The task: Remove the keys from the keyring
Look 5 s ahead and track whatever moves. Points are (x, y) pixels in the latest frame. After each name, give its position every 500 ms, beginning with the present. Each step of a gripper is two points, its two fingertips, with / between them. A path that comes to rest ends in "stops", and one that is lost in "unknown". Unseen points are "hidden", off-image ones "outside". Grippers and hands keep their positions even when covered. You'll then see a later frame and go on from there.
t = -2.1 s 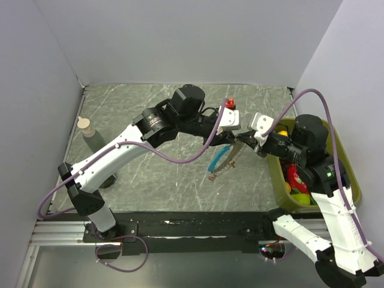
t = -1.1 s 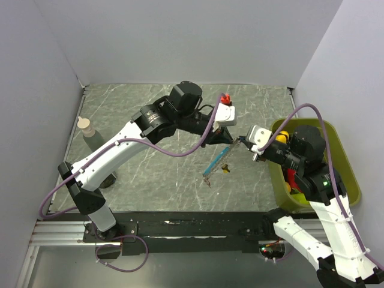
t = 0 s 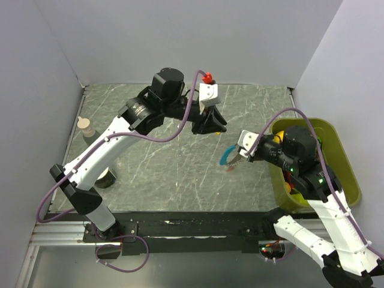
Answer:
key with yellow tag: (218, 133) (235, 160) hidden hidden (222, 158) (224, 158) hidden hidden (223, 166) (217, 162) (217, 160)
robot's left gripper: (226, 124)/(227, 130) (228, 130)/(228, 136) (235, 139)/(234, 145) (234, 141)/(234, 145) (234, 140)/(234, 145) (234, 141)/(233, 146) (233, 140)/(233, 145) (235, 140)/(234, 145) (236, 145)/(236, 145) (238, 148)/(237, 151) (239, 141)/(239, 147)

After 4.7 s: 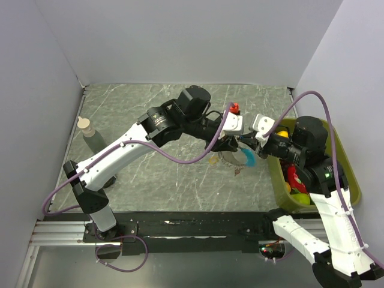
key with yellow tag: (213, 160) (219, 160) (226, 161) (231, 166) (232, 165) (228, 154) (227, 146) (232, 150) (228, 155) (232, 153) (233, 154)
robot's left gripper: (238, 147)/(237, 151) (239, 139)/(239, 145) (239, 136)/(240, 143) (240, 135)/(241, 144) (241, 132)/(243, 139) (243, 130)/(244, 136) (244, 133)/(244, 133) stops
robot's right gripper: (238, 137)/(238, 137) (241, 135)/(241, 135) (242, 133)/(242, 133) (243, 132)/(243, 132) (245, 130)/(245, 130) (245, 131)/(245, 131) (247, 131)/(247, 131) (248, 130)/(248, 130) stops

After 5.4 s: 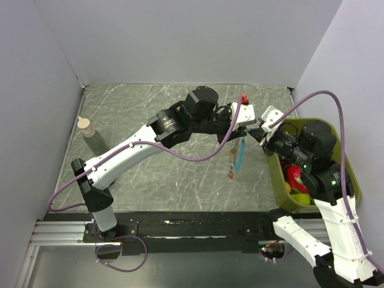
large metal keyring with blue handle: (238, 153) (238, 153) (239, 150) (239, 149) (237, 150) (233, 154) (216, 152) (195, 148) (179, 144) (175, 139) (173, 138)
key with yellow tag: (231, 155) (233, 154) (240, 153) (242, 151) (239, 156) (229, 158) (224, 150) (221, 138) (220, 131) stops
robot's left gripper: (246, 131)/(247, 135) (246, 130)/(247, 136) (247, 135)/(247, 135) (247, 135)/(247, 135) (244, 136)/(244, 136) (239, 138)/(239, 138) (239, 141)/(239, 141) (212, 133)/(212, 133) (181, 130)/(181, 130) (166, 125)/(166, 125) (156, 126)/(161, 132)
robot's right gripper: (250, 129)/(250, 129) (250, 129)/(250, 129) (252, 127)/(252, 127) (252, 126)/(252, 126) (251, 129)/(251, 129) (246, 132)/(246, 132) (240, 135)/(240, 135) (255, 123)/(255, 123) (242, 134)/(242, 134) (230, 156)/(230, 156) (221, 172)/(221, 172)

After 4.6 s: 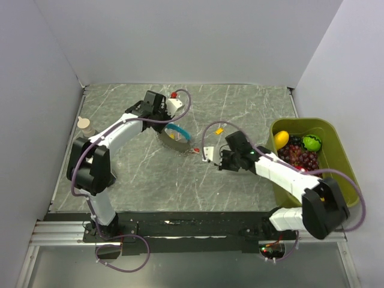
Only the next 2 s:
robot's left gripper: (164, 127)/(164, 127) (154, 125)/(162, 133) (145, 112)/(160, 126) (116, 104)/(137, 115) (104, 112)/(127, 118)
robot's right gripper: (225, 164)/(225, 164) (220, 171)/(220, 169) (223, 163)/(229, 143) (264, 138)/(289, 127) (287, 134)/(316, 137)

